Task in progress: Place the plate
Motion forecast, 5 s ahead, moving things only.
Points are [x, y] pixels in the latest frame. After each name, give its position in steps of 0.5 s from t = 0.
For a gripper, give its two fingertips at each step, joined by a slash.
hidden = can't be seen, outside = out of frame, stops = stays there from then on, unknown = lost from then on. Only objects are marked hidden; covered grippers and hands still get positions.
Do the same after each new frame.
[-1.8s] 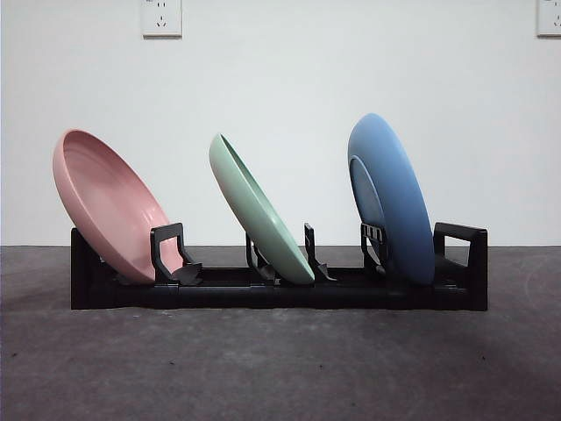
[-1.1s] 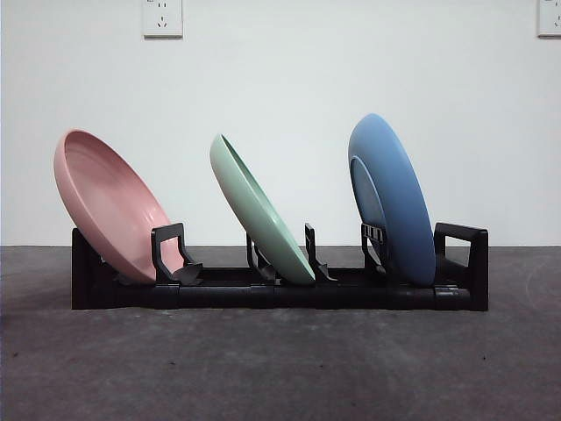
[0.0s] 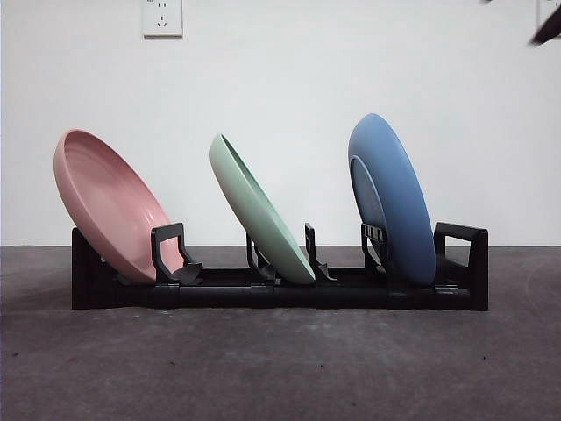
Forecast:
blue plate: [392, 199] [392, 199] [390, 182] [390, 92] [442, 25] [537, 98] [433, 155] [300, 251] [277, 326] [280, 351] [280, 351]
right gripper: [485, 2]/[531, 44] [412, 74]/[444, 93] [354, 114]/[374, 114] [355, 48]/[371, 44] outside outside outside [295, 267]/[301, 240] [279, 377]/[282, 354] [224, 294]/[260, 280] [440, 74]/[461, 72]

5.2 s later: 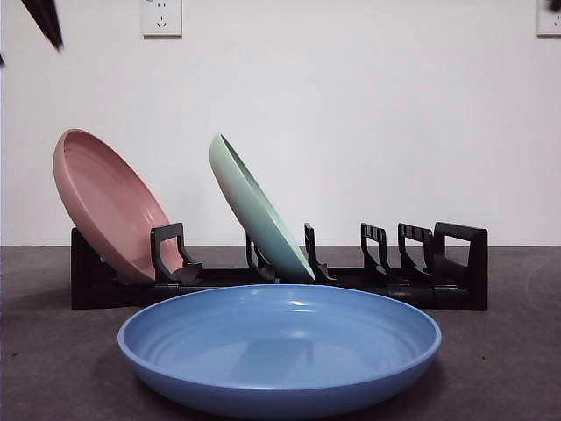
pink plate: [117, 207] [117, 207] [116, 205] [100, 148] [93, 52] [83, 127] [189, 245] [270, 321] [277, 332] stops
left gripper: [2, 65]/[60, 49] [46, 128]/[97, 139] [64, 135]/[82, 141] [54, 102]/[67, 111] outside outside [60, 197]/[79, 200] [125, 282]/[147, 285] [77, 256]/[161, 247] outside outside
right gripper: [550, 8]/[556, 9] outside outside outside outside outside outside outside outside outside [327, 40]/[361, 74]

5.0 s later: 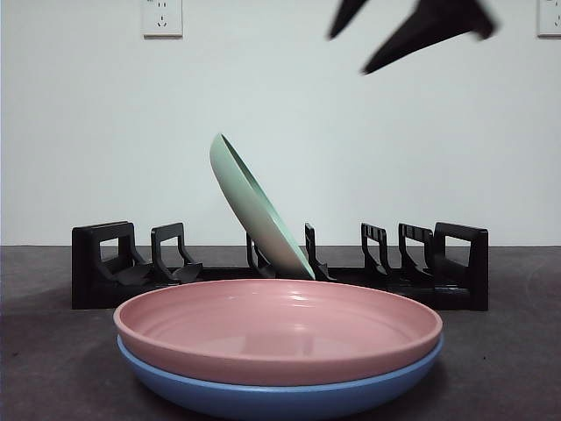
green plate: [260, 210] [260, 210] [260, 212] [257, 75] [298, 54] [305, 113] [279, 257] [270, 322] [281, 323] stops
right gripper: [330, 37]/[365, 72] [236, 104]/[269, 129] [207, 141]/[230, 148] outside outside [249, 59]/[270, 41] [254, 288]/[267, 256] [259, 362]/[267, 328] [175, 239]/[198, 215] [288, 4]/[320, 3] outside

